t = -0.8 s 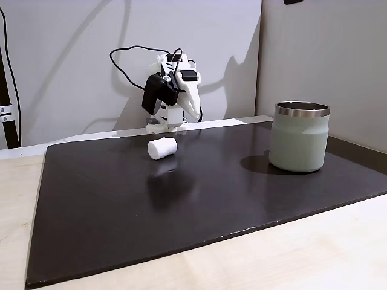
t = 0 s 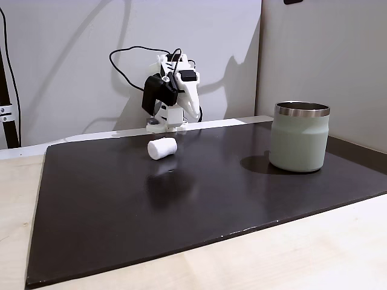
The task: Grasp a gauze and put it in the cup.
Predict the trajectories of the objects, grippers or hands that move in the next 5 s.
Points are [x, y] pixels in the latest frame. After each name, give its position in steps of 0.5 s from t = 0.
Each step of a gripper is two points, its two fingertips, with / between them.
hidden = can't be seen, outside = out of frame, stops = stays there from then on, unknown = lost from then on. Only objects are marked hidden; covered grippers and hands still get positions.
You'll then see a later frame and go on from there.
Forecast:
white gauze roll: [162, 148] [162, 148] [162, 148] [162, 148] [162, 148] [162, 148] [158, 146] [157, 124] [172, 88] [216, 75] [278, 74]
white robot gripper: [195, 118]/[198, 117] [185, 102]/[191, 101] [174, 87]/[183, 86] [165, 105]/[187, 105] [157, 125]/[178, 129] [152, 140]/[173, 148] [151, 144]/[168, 153] [153, 126]/[165, 131] [169, 93]/[179, 96] [214, 82]/[224, 83] [276, 82]/[288, 81]

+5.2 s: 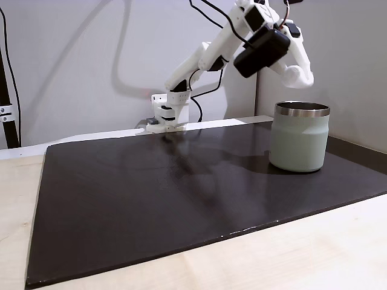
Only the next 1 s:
white gauze roll: [298, 77] [298, 90] hidden
white robot gripper: [294, 85]/[309, 83] [295, 98]/[310, 95] [295, 99]/[319, 85]

